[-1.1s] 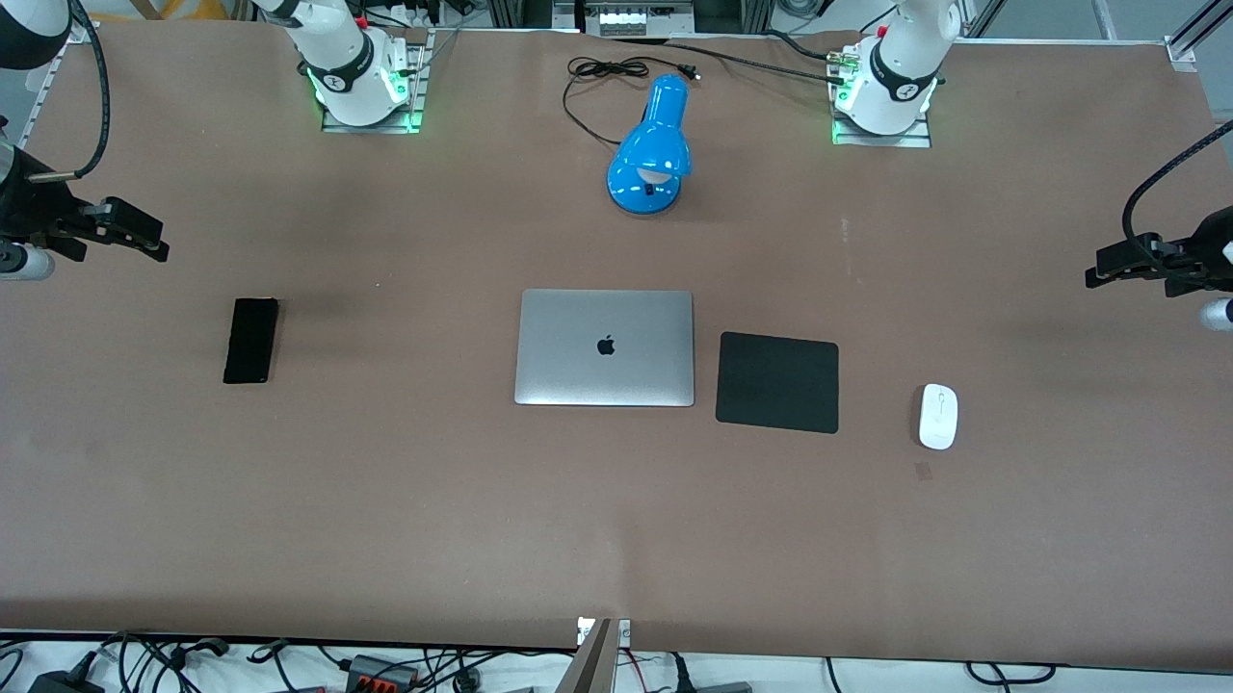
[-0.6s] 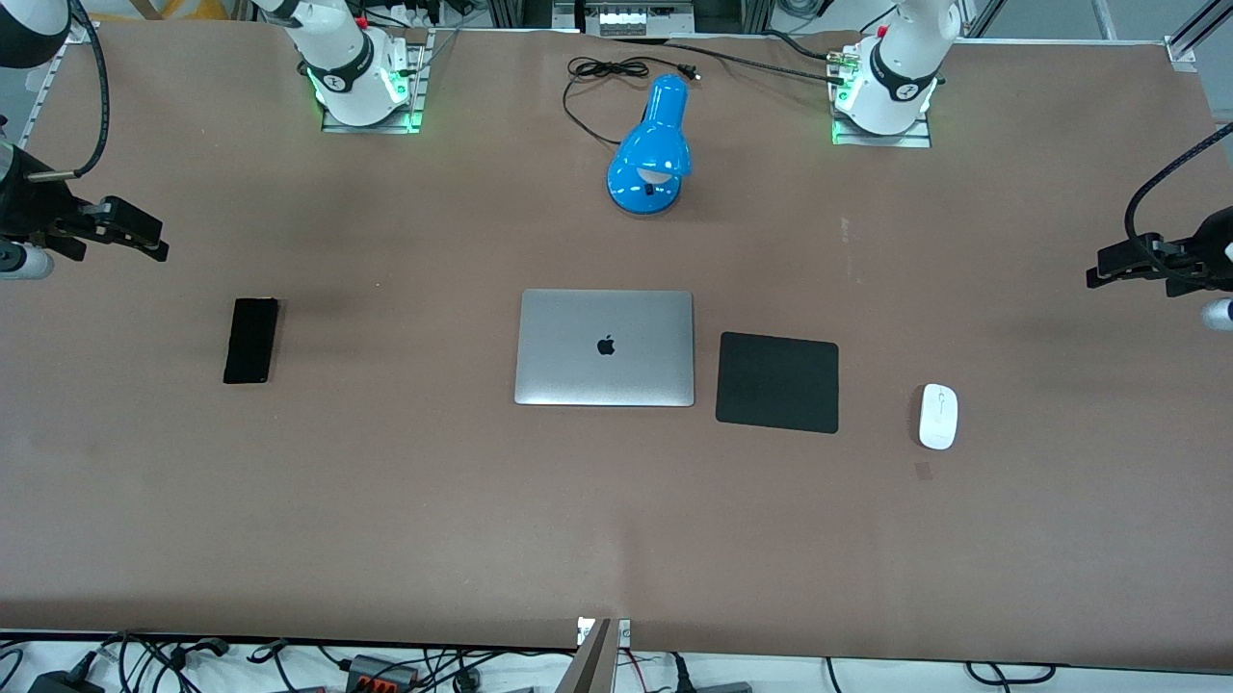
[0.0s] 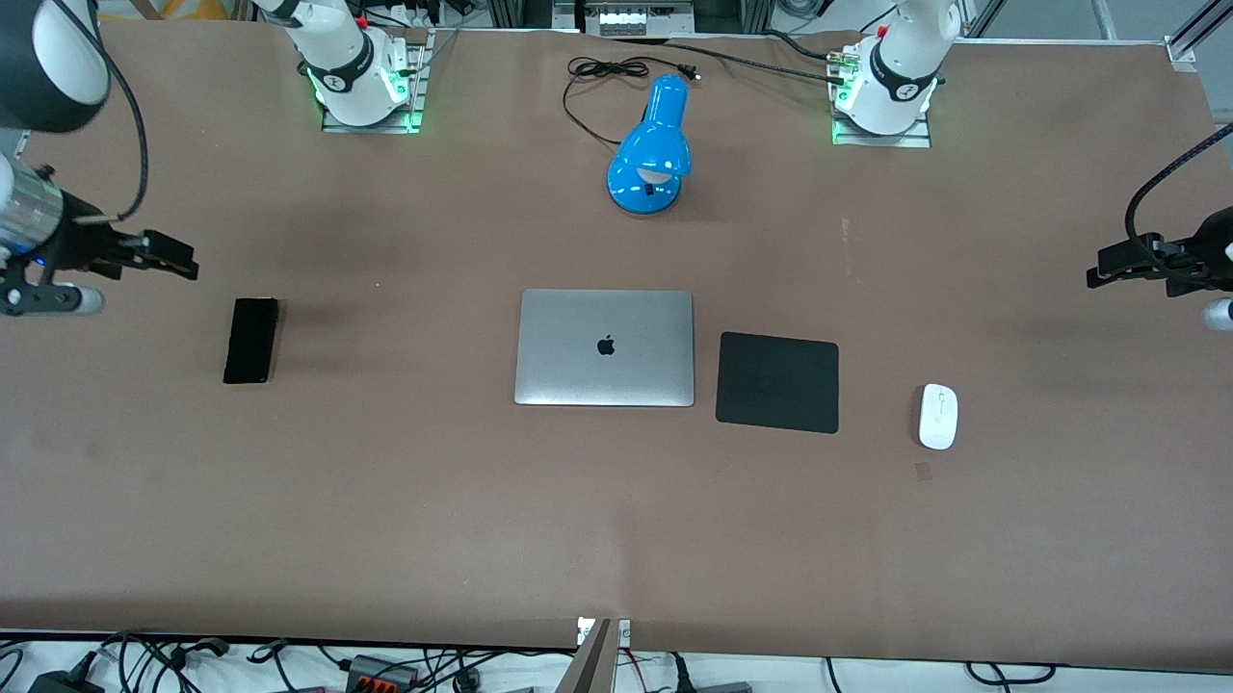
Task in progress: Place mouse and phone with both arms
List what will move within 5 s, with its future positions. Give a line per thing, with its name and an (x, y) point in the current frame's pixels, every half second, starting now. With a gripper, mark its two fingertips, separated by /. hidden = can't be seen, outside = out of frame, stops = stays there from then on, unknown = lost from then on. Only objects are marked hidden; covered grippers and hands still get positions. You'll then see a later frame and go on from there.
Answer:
black phone: (250, 341) (250, 341) (250, 341) (250, 341) (250, 341) (250, 341) (250, 341) (250, 341) (259, 340) (319, 338) (379, 336)
white computer mouse: (938, 416) (938, 416) (938, 416) (938, 416) (938, 416) (938, 416) (938, 416) (938, 416) (931, 414) (880, 400) (830, 387)
robot's left gripper: (1091, 280)/(1163, 289) (1073, 284)/(1145, 294) (1067, 312)/(1136, 320) (994, 392)/(1052, 403) (932, 409)/(985, 423) (923, 406)/(975, 424) (914, 409)/(965, 426) (911, 410)/(957, 426) (915, 411)/(948, 423) (779, 372)/(813, 377) (773, 374)/(811, 379)
robot's right gripper: (122, 272)/(191, 272) (150, 291)/(213, 293) (182, 312)/(240, 314) (197, 324)/(250, 327) (209, 335)/(258, 338) (222, 343)/(270, 345) (227, 343)/(274, 345) (231, 345)/(277, 347) (233, 347)/(271, 347) (253, 353)/(293, 348) (349, 354)/(389, 351)

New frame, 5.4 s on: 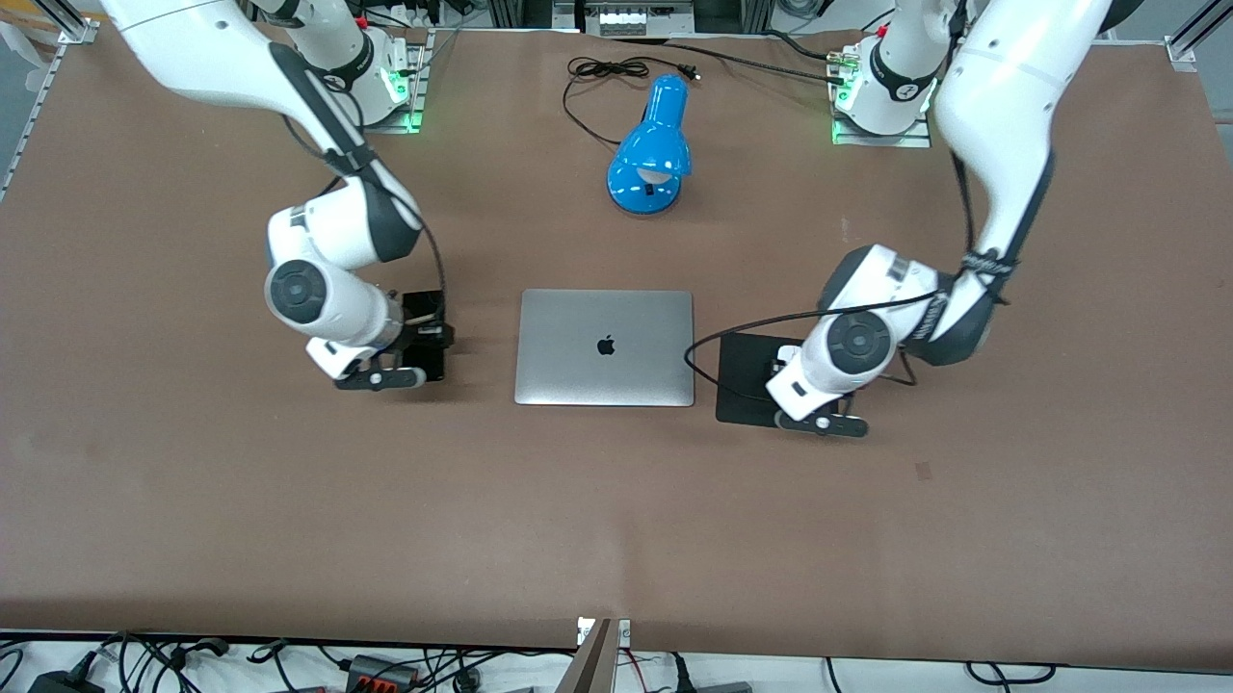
black phone: (422, 335) (446, 338) (470, 341) stops
robot's left gripper: (782, 377)/(835, 382) (912, 368)/(979, 359) (1001, 290)/(1077, 281) (1003, 278)/(1076, 269) (1005, 270)/(1079, 263) (1006, 269)/(1079, 263) (1007, 269)/(1080, 263) (1013, 268)/(1087, 266) stops
robot's right gripper: (404, 343)/(444, 342) (441, 345)/(479, 346) (449, 346)/(488, 347) (435, 362)/(485, 366) (336, 375)/(400, 378) (205, 369)/(277, 373) (63, 335)/(141, 336) (72, 308)/(149, 308) (91, 266)/(166, 265) (90, 257)/(165, 256) (87, 254)/(162, 253)

